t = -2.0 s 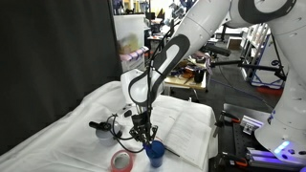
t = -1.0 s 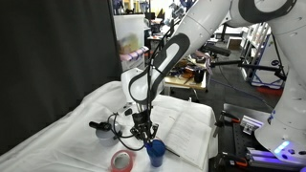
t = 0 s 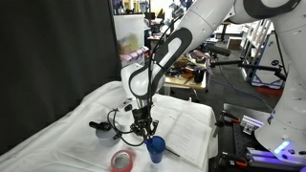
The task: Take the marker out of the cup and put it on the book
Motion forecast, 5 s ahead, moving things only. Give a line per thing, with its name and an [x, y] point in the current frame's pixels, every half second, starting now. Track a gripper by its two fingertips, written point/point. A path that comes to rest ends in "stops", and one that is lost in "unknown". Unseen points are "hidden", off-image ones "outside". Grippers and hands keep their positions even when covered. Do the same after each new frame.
blue and grey marker: [152, 147] [155, 150] [156, 151] stops
gripper: [146, 142]/[150, 141] [150, 146]/[154, 145] [150, 146]/[155, 145] [150, 146]/[155, 145] [150, 146]/[156, 145] [143, 143]/[157, 142] [139, 142]/[157, 140] [136, 144]/[154, 142] [141, 146]/[159, 143] [144, 149]/[162, 145] [144, 152]/[162, 149]

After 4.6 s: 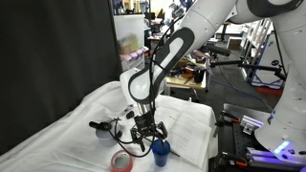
blue and grey marker: [157, 152] [157, 152] [157, 152] [157, 152] [157, 152] [156, 152] [154, 151] [153, 145] [151, 142] [149, 140] [147, 139]
blue plastic cup: [161, 152] [161, 152] [161, 152] [161, 152] [161, 152] [160, 152] [160, 152] [158, 147] [156, 144] [154, 142] [153, 141]
gripper: [144, 150]/[163, 146] [144, 152]/[162, 149] [143, 152]/[161, 149] [145, 153]/[161, 150] [150, 153]/[157, 152] [151, 155]/[155, 154] [149, 153]/[152, 152] [148, 147]/[151, 146] [147, 143]/[151, 142] [144, 141]/[148, 140] [143, 141]/[146, 140]

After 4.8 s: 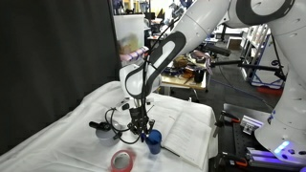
blue and grey marker: [148, 140] [146, 138] [145, 138] [146, 134] [147, 132] [147, 130] [142, 123] [139, 119] [138, 118] [131, 117] [126, 114]
blue plastic cup: [153, 141] [152, 141] [150, 140] [149, 139] [149, 138] [149, 137] [145, 133] [142, 132] [142, 132] [138, 134] [135, 136]
gripper: [143, 141]/[147, 140] [141, 140]/[145, 140] [139, 138]/[143, 138] [141, 135]/[145, 135] [144, 130]/[147, 130] [144, 129]/[147, 129] [138, 121]/[141, 121] [134, 117]/[138, 118] [134, 117]/[137, 117] [126, 116]/[130, 116] [122, 114]/[126, 115]

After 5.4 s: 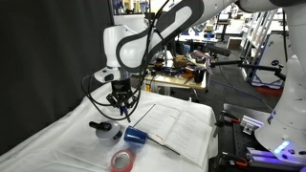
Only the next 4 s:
blue and grey marker: [125, 114] [128, 105] [144, 107] [161, 110] [175, 113] [171, 113] [169, 113] [169, 120] [170, 128]
gripper: [122, 114]/[126, 114] [122, 105]/[126, 105] [154, 103]/[157, 103] [165, 109]/[168, 108] [173, 115]/[176, 115] [169, 116]/[171, 115] [167, 116]/[169, 115] [164, 116]/[170, 115] [163, 116]/[170, 115]

